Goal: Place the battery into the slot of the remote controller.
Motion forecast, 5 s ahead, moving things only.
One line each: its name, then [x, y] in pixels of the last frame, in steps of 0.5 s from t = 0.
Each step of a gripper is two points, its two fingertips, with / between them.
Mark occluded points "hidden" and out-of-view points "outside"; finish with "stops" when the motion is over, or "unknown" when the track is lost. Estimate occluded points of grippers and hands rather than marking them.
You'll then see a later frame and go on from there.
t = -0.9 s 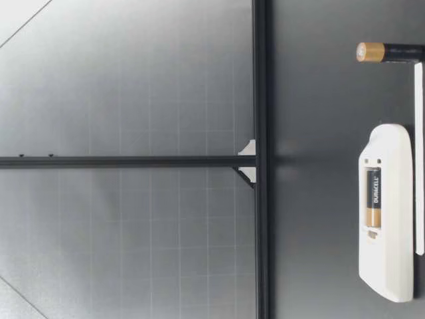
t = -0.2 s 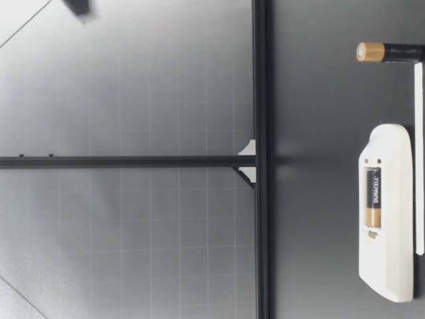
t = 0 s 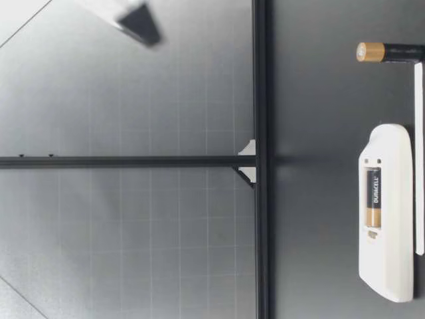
black and copper AA battery: [390, 53] [390, 53] [390, 53] [390, 53] [390, 53] [390, 50] [327, 102] [317, 148] [340, 168] [354, 177] [368, 186]
robot's left gripper: outside outside outside outside outside outside outside [274, 286]/[274, 286] [336, 277]/[336, 277] [355, 275]/[355, 275] [354, 274]/[354, 274]
robot's right gripper: [141, 38]/[141, 38] [249, 58]/[247, 61] [322, 53]/[299, 64] [367, 45]/[335, 59] [376, 48]/[345, 61] [361, 52]/[351, 56] [300, 89]/[293, 92] [281, 127]/[276, 128] [318, 157]/[311, 156] [326, 160]/[319, 159] [351, 165]/[342, 164]

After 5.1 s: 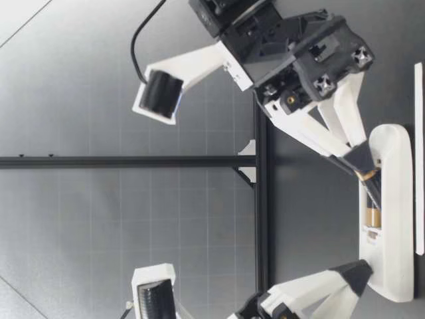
black and copper AA battery: [371, 187] [374, 192] [376, 195] [376, 194] [377, 193] [378, 195] [380, 197] [381, 198] stops
robot's left gripper: [354, 274]/[354, 274] [354, 274]/[354, 274] [354, 274]/[354, 274] [354, 275]/[354, 275] [354, 274]/[354, 274] [354, 274]/[354, 274] [355, 275]/[355, 275] [344, 261]/[344, 261] [344, 195]/[344, 195] [362, 187]/[362, 187] [244, 195]/[244, 195]
robot's right gripper: [354, 165]/[346, 164] [359, 171]/[350, 170] [352, 187]/[328, 179] [285, 156]/[300, 144] [324, 150]/[328, 146] [336, 160]/[339, 156] [356, 168]/[359, 164] [337, 155]/[339, 151] [287, 119]/[288, 117] [285, 119]/[286, 117] [207, 132]/[207, 131]

